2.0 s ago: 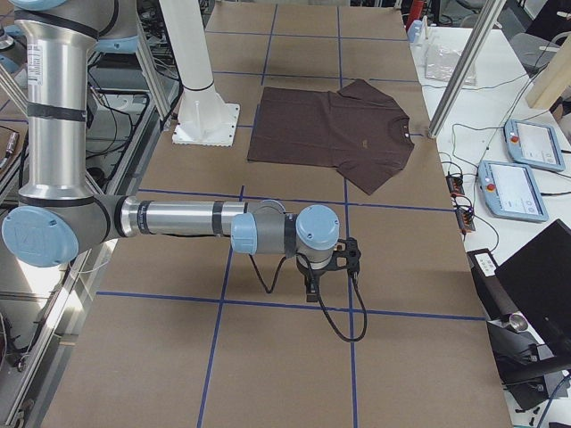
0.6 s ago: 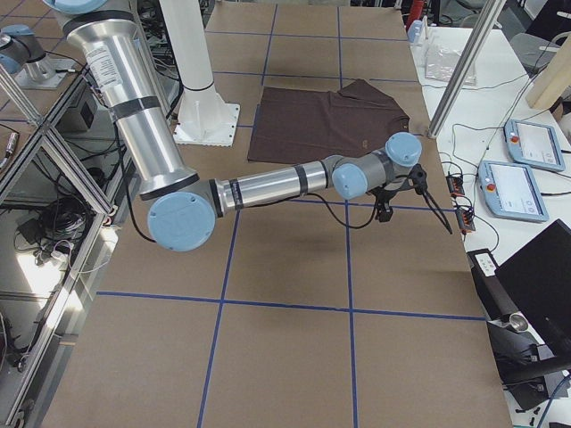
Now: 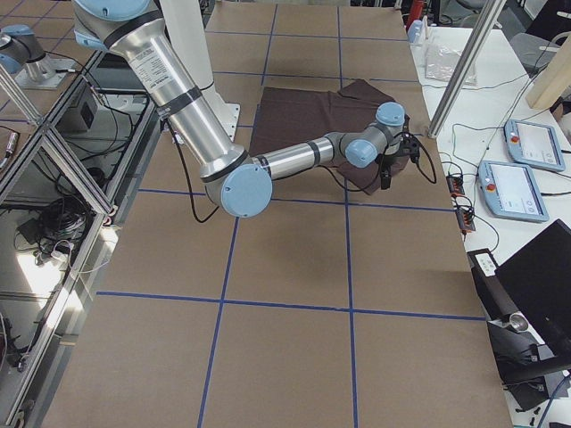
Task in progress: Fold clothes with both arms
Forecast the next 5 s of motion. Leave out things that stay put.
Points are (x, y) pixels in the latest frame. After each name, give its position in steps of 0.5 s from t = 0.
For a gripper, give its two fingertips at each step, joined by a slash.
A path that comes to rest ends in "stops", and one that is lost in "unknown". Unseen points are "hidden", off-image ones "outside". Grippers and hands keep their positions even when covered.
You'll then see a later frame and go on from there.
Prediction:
robot's left gripper: outside outside outside outside outside outside outside outside outside outside (353, 15)/(352, 21)
robot's right gripper: (381, 169)/(383, 188) (373, 176)/(374, 194) (370, 180)/(370, 198) (369, 184)/(369, 199) (369, 186)/(369, 198) (370, 189)/(370, 189) (374, 170)/(374, 170) (371, 136)/(371, 136) (365, 131)/(366, 134) (364, 124)/(367, 138) (363, 128)/(364, 145)

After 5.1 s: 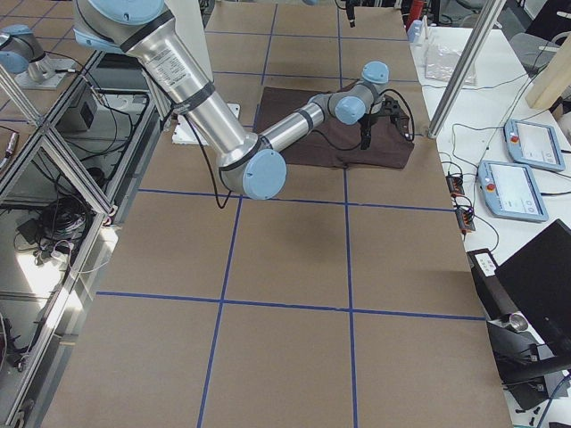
robot's left gripper: (353, 20)/(352, 27) (356, 56)/(358, 64) (359, 69)/(361, 78) (360, 75)/(362, 84) (360, 77)/(362, 85) (362, 82)/(362, 83) (365, 82)/(365, 82) (368, 85)/(368, 86) (357, 101)/(357, 101) (355, 105)/(355, 106) (352, 102)/(355, 108)
robot's right gripper: (362, 130)/(363, 148) (364, 149)/(365, 170) stops

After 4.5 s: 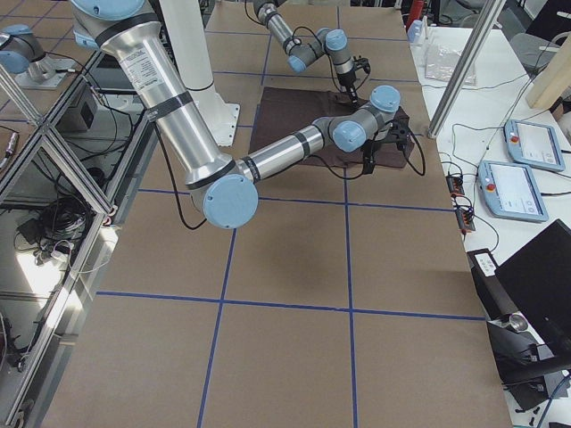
robot's left gripper: (355, 105)/(355, 106) (352, 102)/(355, 107) (339, 84)/(340, 93) (329, 71)/(329, 80) (328, 70)/(327, 79) stops
robot's right gripper: (363, 152)/(364, 173) (361, 151)/(363, 172) (329, 145)/(328, 164) (281, 136)/(276, 153) (258, 143)/(252, 159) (255, 146)/(249, 162) (257, 150)/(251, 165) (254, 151)/(250, 164) (253, 156)/(250, 163) (251, 159)/(251, 160) (253, 155)/(253, 155)

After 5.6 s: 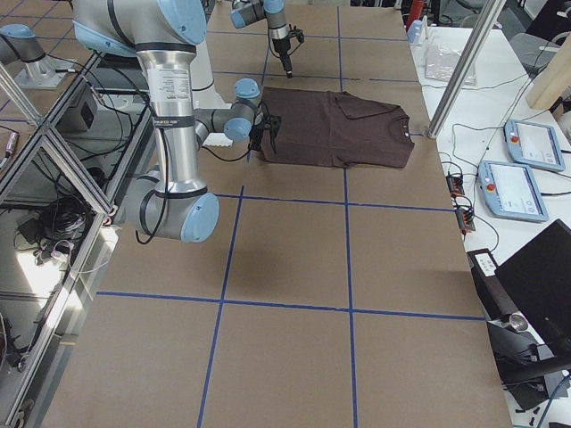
dark brown T-shirt: (331, 128) (331, 128) (332, 128) (332, 128) (332, 128) (333, 128) (328, 127) (320, 125) (314, 127) (309, 130) (319, 130)
robot's left gripper: (287, 70)/(291, 78) (272, 80)/(275, 88) (269, 81)/(272, 90) (266, 83)/(269, 92) (265, 85)/(268, 92) (266, 90)/(266, 90) (263, 83)/(263, 83) (250, 81)/(250, 82) (241, 71)/(241, 71) (250, 69)/(250, 69) (290, 67)/(290, 68)
robot's right gripper: (258, 150)/(258, 150) (259, 147)/(259, 147) (260, 146)/(260, 146) (261, 146)/(261, 146) (262, 146)/(262, 146) (263, 146)/(262, 146) (262, 144)/(262, 145) (249, 141)/(249, 141) (231, 136)/(231, 136) (253, 133)/(253, 134) (305, 136)/(305, 137)

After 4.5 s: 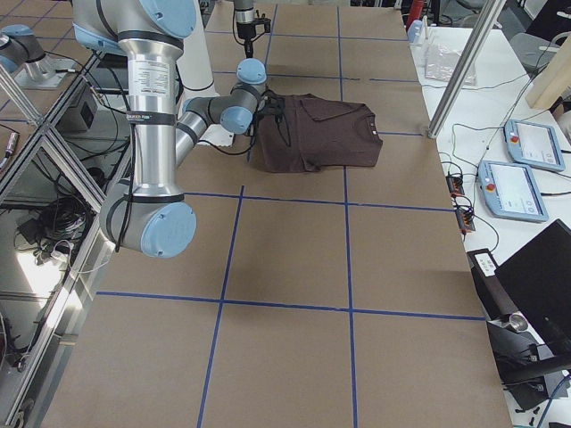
dark brown T-shirt: (309, 130) (319, 130) (330, 129) (335, 130) (337, 130) stops
robot's left gripper: (251, 69)/(251, 69) (291, 67)/(291, 68) (321, 72)/(321, 72) (339, 77)/(339, 78) (349, 81)/(349, 81) (355, 83)/(355, 83) (357, 84)/(357, 84) (358, 85)/(358, 85) (358, 81)/(360, 87) stops
robot's right gripper: (254, 133)/(254, 134) (306, 136)/(306, 137) (340, 145)/(340, 145) (356, 151)/(355, 152) (361, 152)/(361, 152) (366, 154)/(366, 155) (372, 154)/(371, 155) (371, 154)/(371, 154) (371, 155)/(370, 160) (355, 144)/(352, 161) (321, 151)/(318, 169)

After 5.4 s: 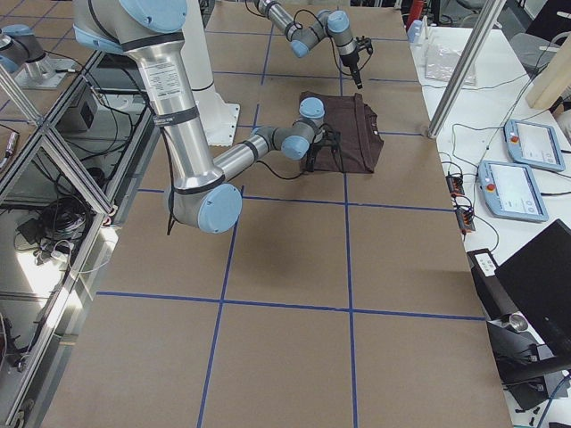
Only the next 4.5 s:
dark brown T-shirt: (339, 133) (339, 133) (332, 137) (311, 149) (297, 156) (287, 161) (278, 165) stops
robot's left gripper: (356, 77)/(360, 88) (356, 77)/(359, 88) (356, 77)/(359, 88) (356, 77)/(359, 88) (352, 79)/(354, 90) (322, 87)/(325, 95) (272, 106)/(278, 114) (267, 112)/(274, 119) (271, 112)/(277, 119) (275, 116)/(278, 119)
robot's right gripper: (314, 155)/(310, 171) (309, 160)/(307, 172) (306, 167)/(306, 168) (278, 171)/(278, 171) (224, 169)/(224, 171) (236, 146)/(233, 163) (262, 130)/(258, 151) (269, 128)/(264, 149) stops

